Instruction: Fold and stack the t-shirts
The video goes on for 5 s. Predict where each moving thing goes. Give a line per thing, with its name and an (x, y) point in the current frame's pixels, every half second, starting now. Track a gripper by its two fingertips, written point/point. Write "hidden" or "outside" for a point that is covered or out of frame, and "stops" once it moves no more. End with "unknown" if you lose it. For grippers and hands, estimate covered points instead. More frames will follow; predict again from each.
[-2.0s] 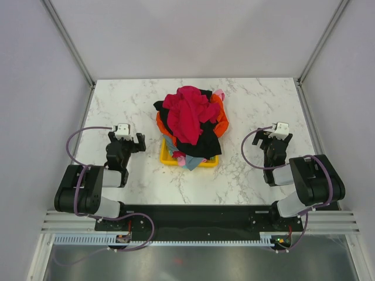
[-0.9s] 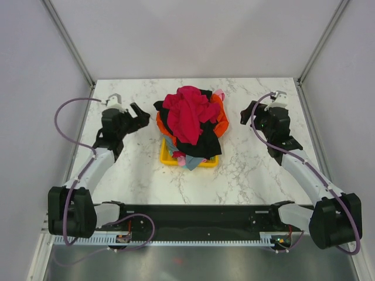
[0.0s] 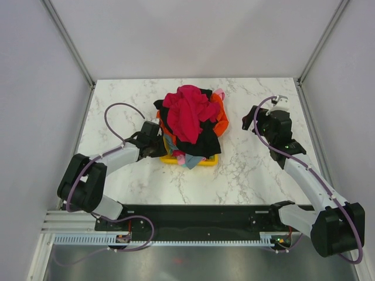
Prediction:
red t-shirt: (189, 111) (177, 107) (174, 108) (175, 105) (181, 99) (275, 120) (263, 145) (260, 145) (260, 145) (251, 137) (197, 84)
yellow bin of clothes: (190, 133) (179, 128) (178, 128) (177, 127) (165, 123) (127, 104) (114, 108) (113, 107) (110, 106) (100, 107) (100, 108)
robot's left gripper: (164, 153)/(165, 152) (153, 149)/(154, 148) (153, 148)/(154, 148) (152, 148)/(154, 148) (139, 145)/(141, 144) (105, 124)/(107, 123) (84, 137)/(98, 129) (114, 98)/(130, 93) (153, 116)/(166, 114) (132, 117)/(145, 113) (127, 94)/(144, 89)
robot's right gripper: (244, 118)/(262, 122) (227, 121)/(244, 123) (170, 109)/(186, 106) (174, 96)/(179, 95) (208, 75)/(208, 75) (272, 95)/(272, 95) (255, 114)/(255, 114) (254, 114)/(254, 114) (254, 114)/(254, 114) (247, 114)/(247, 114) (212, 41)/(212, 41)

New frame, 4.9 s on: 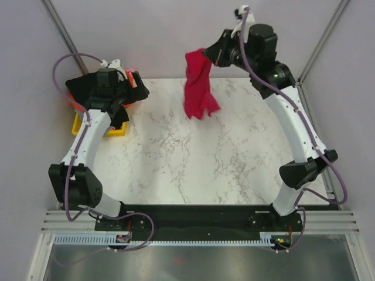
red t-shirt: (199, 87) (183, 76) (191, 129) (193, 145) (193, 145) (193, 145) (215, 139) (227, 147) stops
robot's left gripper: (130, 98)/(148, 92) (129, 113)/(145, 108) (140, 147)/(156, 142) (133, 151)/(145, 146) (128, 153)/(140, 147) (129, 153)/(142, 148) (137, 154)/(148, 151) (152, 160)/(166, 158) (176, 137)/(190, 137) (192, 127)/(202, 129) (192, 129)/(192, 129)
robot's right gripper: (205, 51)/(205, 51) (227, 105)/(246, 109) (239, 122)/(258, 127) (165, 141)/(181, 134) (162, 137)/(175, 131) (171, 132)/(171, 132) (249, 82)/(249, 82) (257, 140)/(275, 146) (255, 140)/(273, 147) (251, 139)/(270, 145) (250, 138)/(269, 144)

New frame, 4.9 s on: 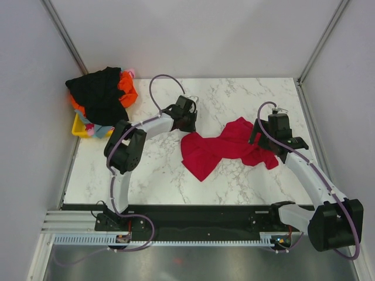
red t-shirt: (227, 147) (215, 140) (217, 142) (218, 143) (218, 143) (219, 139) (224, 117) (233, 141) (214, 146) (216, 153) (220, 158)
robot's left gripper: (195, 130)/(195, 130) (167, 111)/(167, 111) (163, 149)/(163, 149) (163, 154)/(163, 154) (163, 155)/(163, 155) (162, 135)/(162, 135) (138, 99)/(138, 99) (100, 93)/(100, 93) (140, 77)/(140, 77) (139, 98)/(156, 98) (159, 131)/(174, 129)
robot's right gripper: (250, 139)/(269, 145) (239, 131)/(254, 134) (243, 120)/(256, 122) (248, 127)/(258, 129) (254, 132)/(254, 132) (263, 106)/(263, 106) (306, 81)/(306, 81) outside (266, 58)/(268, 59) (249, 81)/(268, 84) (247, 111)/(264, 115)

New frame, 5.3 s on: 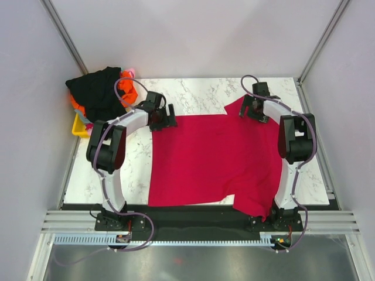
red t-shirt: (220, 158) (216, 141) (210, 129) (210, 129) (210, 129) (210, 129) (210, 129) (210, 129) (210, 129) (210, 129) (208, 125)
robot's left gripper: (162, 130)/(177, 126) (161, 110)/(174, 104) (154, 97)/(167, 91) (145, 104)/(161, 98) (133, 170)/(146, 163) (134, 169)/(145, 162) (139, 163)/(141, 162) (141, 160)/(141, 160) (142, 160)/(142, 160) (142, 159)/(142, 159) (141, 153)/(141, 153)
robot's right gripper: (244, 117)/(259, 122) (236, 97)/(250, 103) (231, 90)/(243, 98) (237, 86)/(252, 93) (249, 142)/(265, 150) (249, 151)/(264, 159) (249, 155)/(265, 164) (243, 175)/(259, 185) (246, 180)/(256, 188) (249, 186)/(249, 186) (250, 160)/(250, 160)

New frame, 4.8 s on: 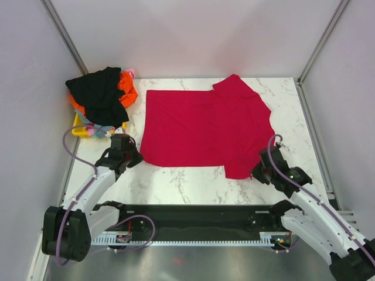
red t-shirt: (210, 128) (206, 121) (208, 118) (208, 116) (209, 116) (209, 115) (209, 115) (209, 115) (209, 118) (208, 128) (208, 129)
robot's left gripper: (142, 157)/(142, 157) (140, 143)/(140, 143) (143, 134)/(143, 134) (145, 128)/(145, 128) (146, 127)/(147, 127) (134, 122)/(147, 113) (140, 146)/(152, 138) (145, 143)/(153, 137) (146, 133)/(146, 133) (140, 163)/(145, 160) (141, 165)/(151, 157)
robot's right gripper: (250, 173)/(250, 173) (249, 138)/(249, 138) (253, 120)/(253, 120) (251, 115)/(251, 115) (250, 110)/(250, 110) (265, 99)/(280, 109) (261, 136)/(273, 146) (266, 140)/(267, 140) (274, 142)/(274, 142) (272, 147)/(283, 159) (260, 128)/(276, 137)

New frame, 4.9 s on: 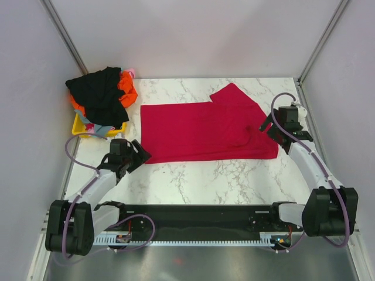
red t-shirt: (208, 129) (208, 129) (208, 129) (208, 129) (208, 129) (208, 129) (208, 129) (208, 129) (217, 131) stops
robot's left gripper: (140, 163)/(150, 155) (145, 160)/(156, 154) (145, 160)/(156, 154) (146, 160)/(156, 154) (147, 160)/(157, 154) (147, 160)/(157, 154) (147, 160)/(157, 155) (148, 161)/(157, 156) (147, 160)/(156, 155) (143, 138)/(153, 133) (157, 153)/(166, 149)
robot's right gripper: (264, 128)/(280, 139) (246, 140)/(256, 144) (244, 141)/(250, 143) (244, 138)/(249, 141) (244, 138)/(244, 138) (231, 126)/(241, 130) (250, 126)/(266, 133) (265, 145)/(270, 149) (279, 156)/(280, 157) (279, 118)/(293, 130) (249, 78)/(264, 83)

